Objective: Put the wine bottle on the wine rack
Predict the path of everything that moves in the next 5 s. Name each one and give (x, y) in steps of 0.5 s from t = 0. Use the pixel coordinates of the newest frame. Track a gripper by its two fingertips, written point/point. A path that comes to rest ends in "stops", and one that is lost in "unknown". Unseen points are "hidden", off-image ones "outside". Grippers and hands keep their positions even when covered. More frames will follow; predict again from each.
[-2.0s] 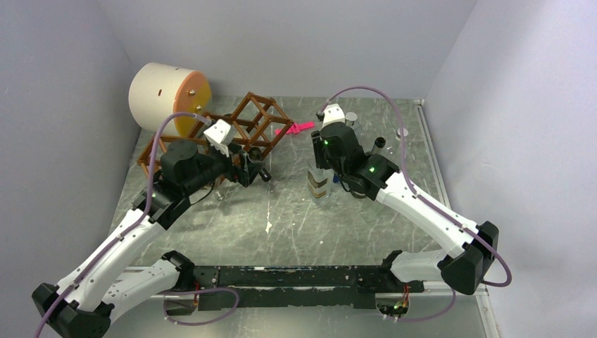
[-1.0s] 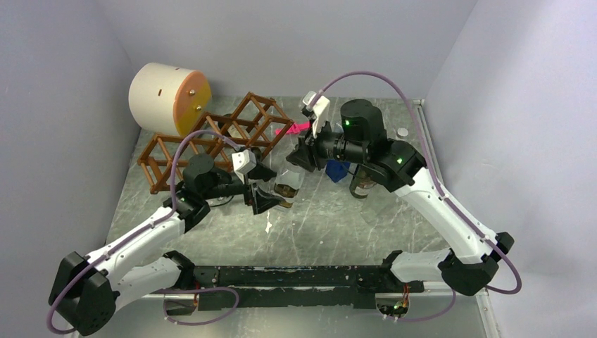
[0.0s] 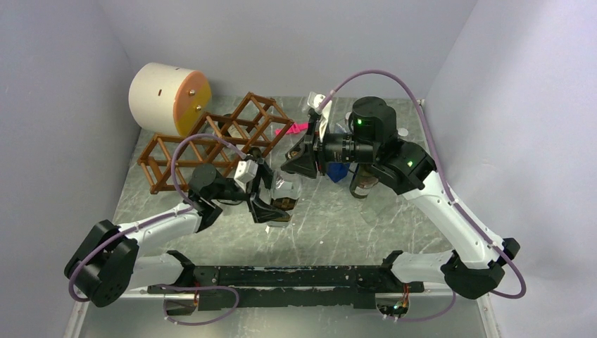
clear square bottle with gold label: (285, 191) (288, 170) (291, 149) (287, 143) (285, 139) (285, 137) (285, 136) (299, 135) (306, 151) (305, 161) (291, 161)
robot's left gripper: (293, 190)/(289, 214) (291, 181)/(292, 203) (288, 136)/(291, 160) (284, 126)/(285, 148) (285, 123)/(284, 142) (284, 122)/(283, 141) (284, 120)/(283, 142) (281, 111)/(287, 140) (253, 112)/(275, 139) (227, 131)/(256, 141) (223, 136)/(252, 141)
robot's right gripper: (282, 165)/(285, 156) (287, 165)/(295, 147) (299, 135)/(317, 118) (306, 135)/(329, 124) (293, 147)/(315, 135) (286, 152)/(306, 143) (287, 151)/(307, 142) (301, 148)/(322, 141) (310, 164)/(331, 157) (307, 174)/(326, 166) (295, 175)/(313, 168)

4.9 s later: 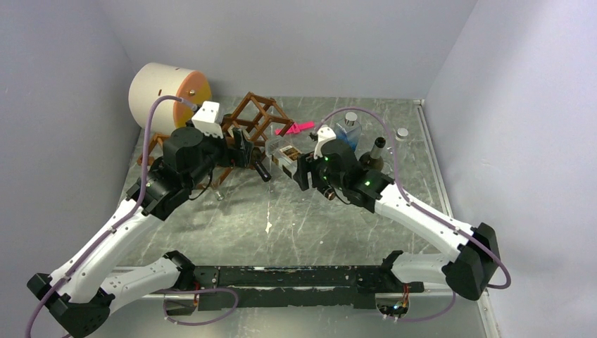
clear square bottle with gold label: (292, 162) (288, 160) (288, 156) (284, 152) (279, 146) (272, 139) (267, 133) stops
robot's left gripper: (223, 137)/(252, 143) (230, 127)/(259, 133) (231, 129)/(260, 136) (233, 133)/(261, 140) (231, 132)/(260, 139) (230, 133)/(259, 141) (229, 134)/(258, 141) (228, 134)/(257, 141) (225, 134)/(254, 141) stops
robot's right gripper: (296, 175)/(315, 168) (291, 173)/(309, 167) (289, 167)/(307, 162) (282, 161)/(301, 158) (272, 152)/(290, 147) (266, 143)/(283, 138) (262, 136)/(278, 133) (260, 134)/(282, 130) (261, 127)/(283, 122) (285, 109)/(310, 104) (332, 103)/(363, 104)

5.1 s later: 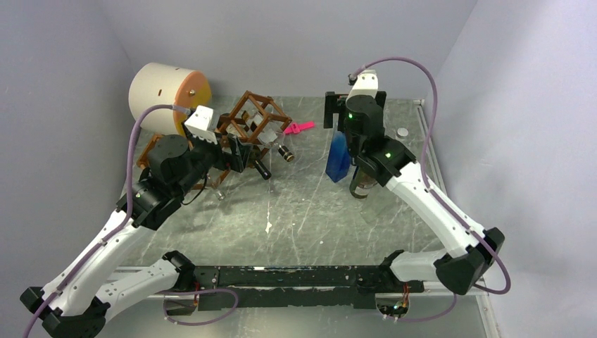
blue square bottle: (343, 150) (343, 150) (343, 150) (343, 151) (339, 157) (324, 165) (311, 172) (306, 169) (302, 165) (298, 160) (296, 141)
robot's left gripper: (221, 134)/(250, 143) (225, 134)/(253, 144) (228, 135)/(256, 145) (229, 135)/(257, 146) (231, 136)/(258, 147) (254, 150)/(276, 167) (283, 165)/(298, 187) (288, 167)/(300, 192) (288, 167)/(297, 185) (285, 149)/(292, 170) (287, 113)/(290, 134)
robot's right gripper: (333, 107)/(365, 107) (331, 117)/(361, 115) (331, 129)/(357, 121) (330, 135)/(355, 125) (334, 139)/(351, 132) (327, 143)/(343, 138) (322, 147)/(337, 143) (315, 145)/(327, 144) (314, 144)/(325, 142) (322, 137)/(340, 128) (325, 123)/(346, 107)

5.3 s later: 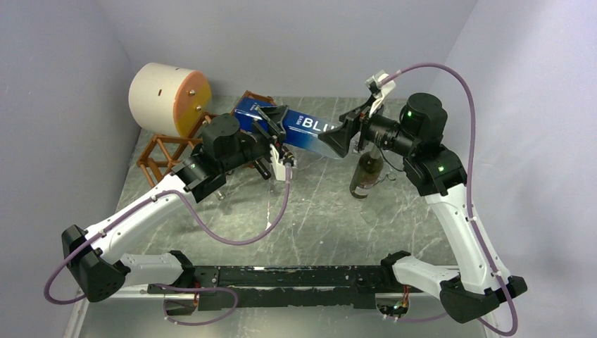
blue square bottle: (295, 130) (292, 136) (288, 139) (291, 138) (293, 137) (304, 133) (309, 134) (294, 157) (277, 174) (262, 177) (255, 170)
robot's left gripper: (289, 108)/(288, 127) (294, 118)/(289, 134) (292, 123)/(286, 138) (295, 121)/(288, 138) (296, 120)/(289, 138) (292, 108)/(292, 137) (266, 101)/(284, 131) (240, 103)/(269, 121) (229, 126)/(256, 140) (209, 126)/(240, 135) (198, 125)/(230, 131)
robot's right gripper: (319, 134)/(339, 117) (316, 156)/(331, 136) (306, 168)/(318, 154) (308, 165)/(322, 152) (309, 162)/(324, 149) (315, 154)/(331, 145) (320, 155)/(337, 148) (308, 181)/(321, 170) (290, 192)/(301, 179) (278, 197)/(290, 185) (268, 187)/(281, 178)

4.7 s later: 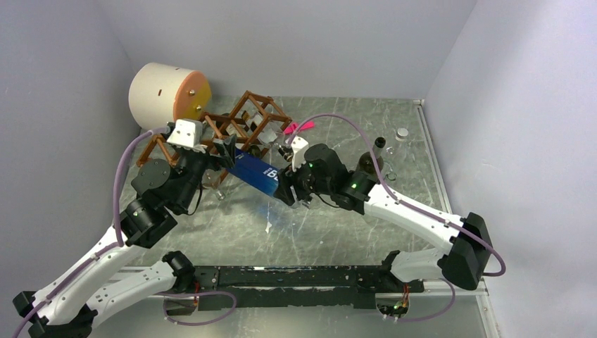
blue square bottle: (259, 176) (252, 168) (239, 165) (230, 158) (223, 152) (222, 150) (221, 149) (220, 147) stops
robot's left gripper: (203, 126)/(234, 133) (198, 125)/(230, 131) (200, 128)/(232, 133) (195, 127)/(227, 132) (198, 128)/(230, 134) (202, 127)/(233, 133) (205, 124)/(237, 126) (196, 120)/(225, 117) (162, 133)/(191, 123) (157, 151)/(174, 141) (166, 149)/(168, 148)
robot's right gripper: (275, 192)/(288, 181) (264, 186)/(277, 178) (246, 182)/(261, 175) (235, 176)/(250, 170) (230, 172)/(245, 168) (227, 169)/(243, 165) (223, 166)/(239, 162) (220, 161)/(236, 158) (216, 155)/(238, 151) (217, 146)/(240, 141) (228, 138)/(252, 133)

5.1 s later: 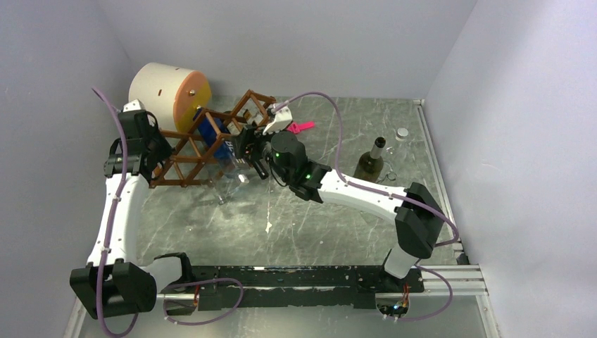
clear square bottle with gold label: (266, 132) (288, 136) (298, 139) (303, 140) stops
blue square bottle: (219, 143) (240, 142) (250, 143) (256, 144) stops
wooden wine rack: (215, 138) (239, 140) (250, 142) (256, 143) stops
dark wine bottle with black neck: (244, 145) (265, 149) (275, 151) (281, 152) stops
clear glass wine bottle: (203, 169) (222, 168) (231, 169) (237, 171) stops
robot's left gripper: (168, 148)/(169, 148) (188, 143)/(190, 143) (205, 144)/(209, 142) (203, 149)/(215, 144) (196, 145)/(211, 140) (199, 141)/(214, 139) (201, 132)/(216, 134) (203, 129)/(218, 133) (211, 128)/(227, 136) (220, 130)/(236, 143) (249, 138)/(261, 156)
robot's right gripper: (232, 136)/(256, 132) (252, 136)/(277, 133) (265, 154)/(288, 149) (263, 172)/(285, 165) (260, 174)/(278, 170) (260, 166)/(281, 163) (317, 119)/(344, 121) (371, 115)/(398, 123) (374, 138)/(386, 141) (370, 138)/(380, 139) (365, 129)/(374, 129)

